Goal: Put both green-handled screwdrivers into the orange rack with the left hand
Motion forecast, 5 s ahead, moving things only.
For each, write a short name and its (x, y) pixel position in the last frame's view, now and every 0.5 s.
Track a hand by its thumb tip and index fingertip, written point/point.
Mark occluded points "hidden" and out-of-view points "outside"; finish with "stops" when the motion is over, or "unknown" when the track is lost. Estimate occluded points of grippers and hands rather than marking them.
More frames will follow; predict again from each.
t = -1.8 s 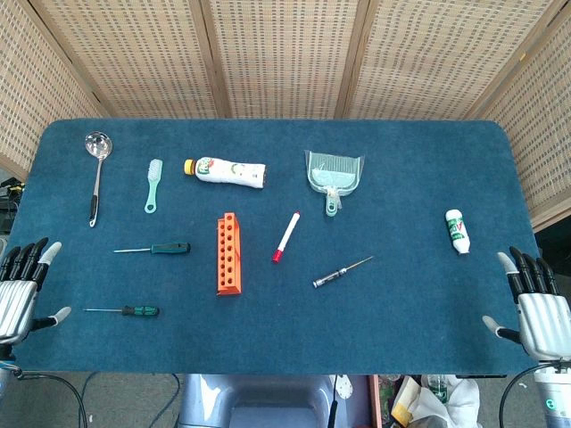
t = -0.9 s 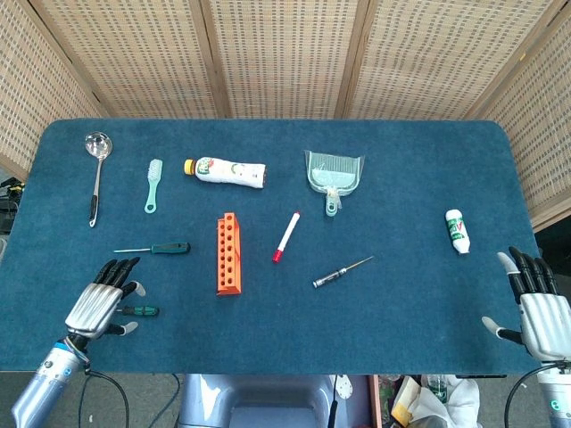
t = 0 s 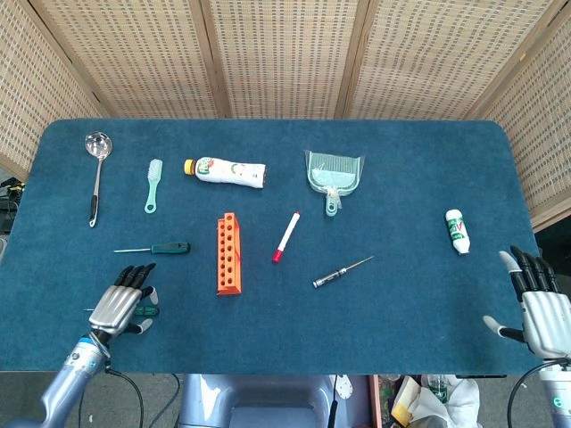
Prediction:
green and black screwdriver: (123, 311) (123, 311) (126, 310) (135, 295) (155, 279) (182, 275) (200, 269) (213, 268) (217, 268) (219, 273) (221, 277)
left robot hand: (151, 321)/(156, 302) (153, 321)/(156, 306) (153, 318)/(154, 305) (145, 303)/(146, 290) (153, 288)/(154, 275) (175, 281)/(178, 267) (196, 274)/(200, 260) (209, 270)/(213, 258) (213, 271)/(217, 259) (216, 277)/(220, 265) (219, 281)/(223, 269)

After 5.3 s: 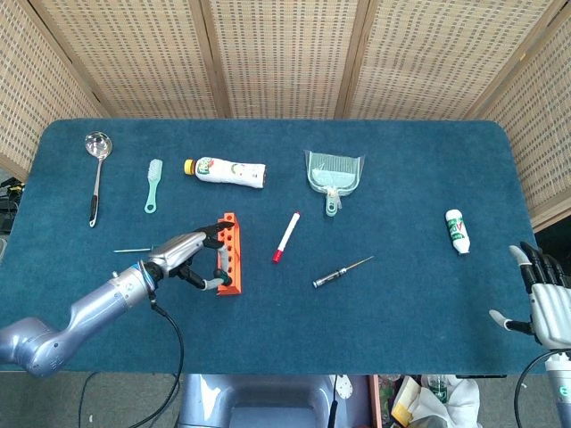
left robot hand: (221, 281)/(225, 269) (225, 277)/(227, 270) (221, 275)/(231, 259) (197, 287)/(217, 222) (168, 277)/(189, 216) (189, 278)/(212, 220) (202, 277)/(227, 218) (211, 275)/(234, 215) (218, 274)/(243, 214) (206, 265)/(226, 202) (160, 259)/(174, 200)

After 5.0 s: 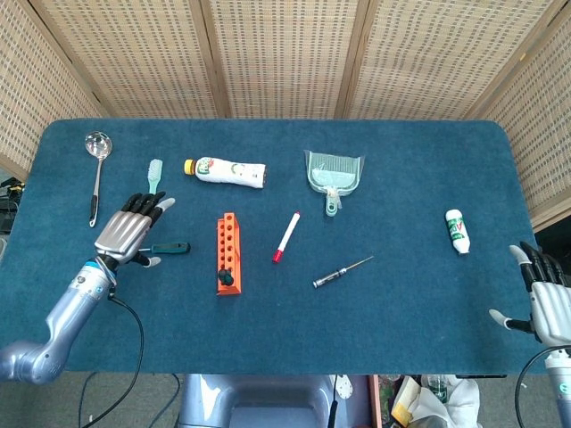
teal-handled screwdriver: (153, 249) (153, 249) (153, 249) (153, 249) (156, 248) (170, 226) (175, 211) (208, 212) (216, 214) (221, 213) (222, 215)
left robot hand: (160, 259)/(174, 200) (165, 267)/(171, 240) (171, 259)/(176, 235) (175, 256)/(177, 240) (177, 254)/(178, 239) (173, 231)/(173, 213) (177, 218)/(179, 199) (209, 217)/(211, 197) (216, 219)/(220, 198) (221, 217)/(224, 197) (223, 219)/(226, 199)

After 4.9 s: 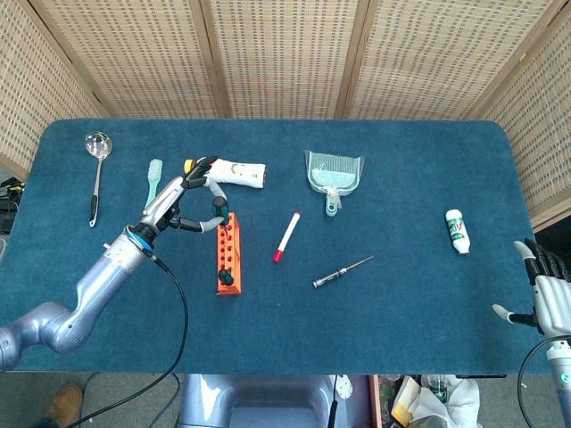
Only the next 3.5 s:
teal-handled screwdriver: (221, 215) (225, 216) (225, 225) (224, 229) stops
left robot hand: (222, 218)/(225, 199) (226, 221)/(229, 202) (225, 232)/(228, 214) (224, 236)/(226, 219) (221, 238)/(224, 221) (219, 237)/(226, 216) (203, 228)/(208, 180) (118, 259)/(109, 192)

